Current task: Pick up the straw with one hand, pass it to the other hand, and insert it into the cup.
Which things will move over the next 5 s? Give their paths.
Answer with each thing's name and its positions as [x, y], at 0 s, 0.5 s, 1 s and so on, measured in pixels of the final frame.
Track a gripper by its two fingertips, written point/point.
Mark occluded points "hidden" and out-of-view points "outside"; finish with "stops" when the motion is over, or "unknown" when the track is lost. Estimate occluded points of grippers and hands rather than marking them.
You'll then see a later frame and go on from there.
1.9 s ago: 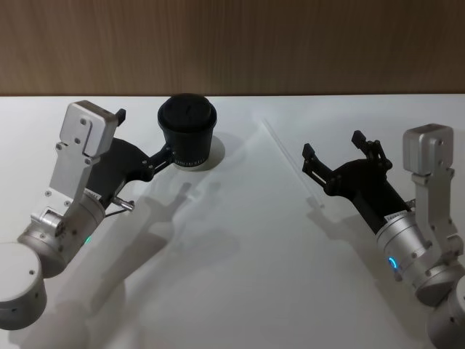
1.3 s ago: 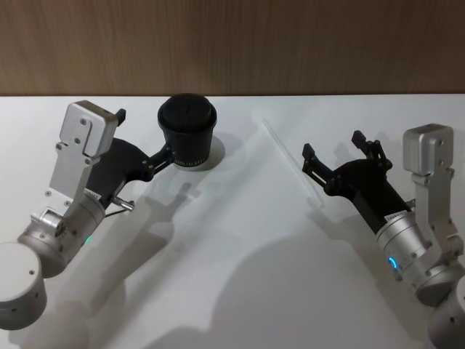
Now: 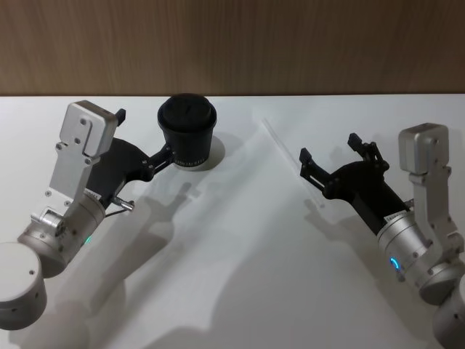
translucent white straw: [293, 162] [293, 162] [293, 162] [293, 162] [293, 162] [293, 162] [293, 162] [295, 161] [299, 160] [301, 151] [300, 113]
robot's right gripper: [305, 152]/[352, 137] [294, 165]/[338, 147] [290, 174]/[332, 157] [289, 182]/[329, 164] [294, 186]/[332, 167] [296, 188]/[333, 169] [304, 185]/[325, 173] [314, 182]/[318, 180] [316, 182]/[317, 181] [321, 169]/[323, 168] [326, 138]/[327, 137]

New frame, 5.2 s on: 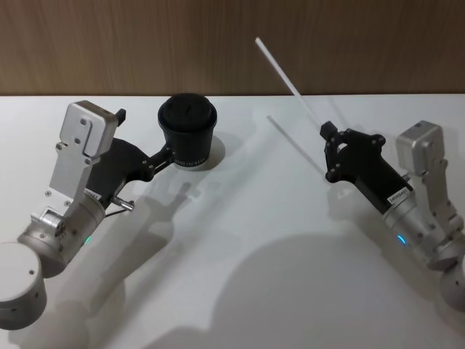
translucent white straw: [300, 97] [287, 71] [280, 59] stops
robot's left gripper: [123, 112]/[172, 137] [123, 112]/[172, 137] [123, 112]/[172, 137] [128, 107]/[177, 132] [147, 84]/[195, 108] [169, 49]/[214, 68] [194, 15]/[231, 21] [215, 13]/[248, 8] [237, 18]/[269, 9] [243, 17]/[274, 6] [246, 14]/[276, 3]
robot's right gripper: [325, 126]/[326, 125] [316, 102]/[318, 101] [311, 88]/[313, 87] [310, 85]/[311, 83] stops

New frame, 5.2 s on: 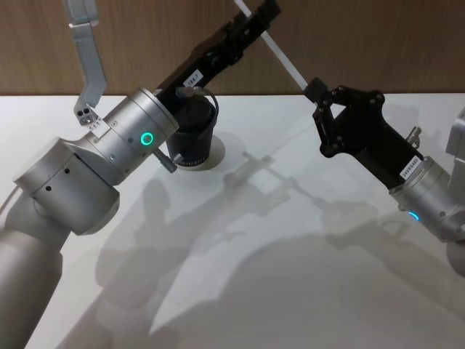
translucent white straw: [280, 56] [280, 56] [279, 56] [279, 56] [273, 57] [257, 57] [232, 42] [206, 21] [185, 14] [170, 15] [165, 20]
robot's left gripper: [250, 12]/[274, 3] [256, 11]/[266, 7] [257, 12]/[259, 11] [257, 12]/[258, 11] [256, 13]/[258, 12] [246, 16]/[248, 16] [228, 4]/[231, 5] outside outside outside outside
robot's right gripper: [310, 83]/[311, 82] [310, 83]/[311, 82] [310, 83]/[311, 82] [306, 84]/[312, 79] [294, 91]/[319, 67] [286, 102]/[329, 59] stops

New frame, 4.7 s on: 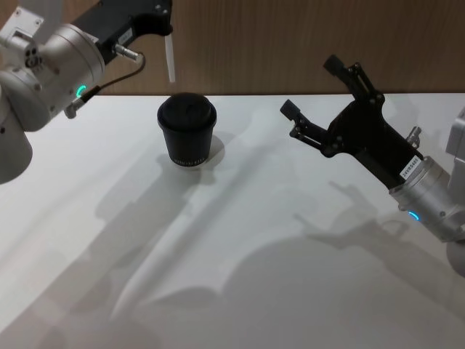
translucent white straw: [166, 16] [164, 22] [161, 28] [160, 34] [162, 36] [165, 38] [168, 39] [171, 40] stops
robot's left gripper: outside outside outside outside [158, 0]/[161, 1] [164, 2]/[167, 3] [166, 5]/[169, 6] [171, 7]/[173, 8] stops

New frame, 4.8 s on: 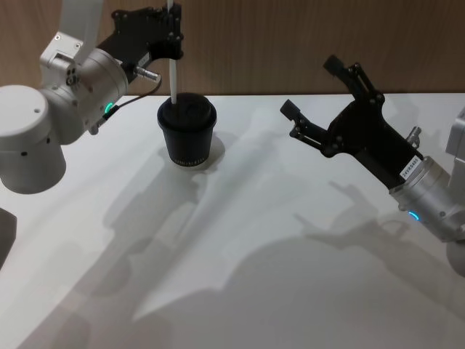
translucent white straw: [172, 41] [171, 42] [170, 44] [171, 48] [173, 52] [175, 59] [173, 74] [171, 89] [170, 99] [173, 102] [175, 104]
robot's left gripper: [173, 7]/[176, 8] [173, 8]/[175, 9] [171, 10]/[174, 11] [173, 12]/[176, 13] [175, 19]/[178, 20] [175, 26]/[182, 28] [167, 23]/[195, 34] [162, 21]/[210, 42] [176, 30]/[222, 53] [181, 33]/[226, 59] [181, 37]/[225, 64]
robot's right gripper: [286, 102]/[329, 59] [286, 102]/[329, 59] [286, 102]/[329, 59] [286, 102]/[329, 59] [286, 102]/[329, 59] [286, 102]/[329, 59] [286, 102]/[329, 59] [287, 97]/[331, 56] [292, 73]/[335, 46] [277, 65]/[318, 49] [257, 67]/[297, 53]

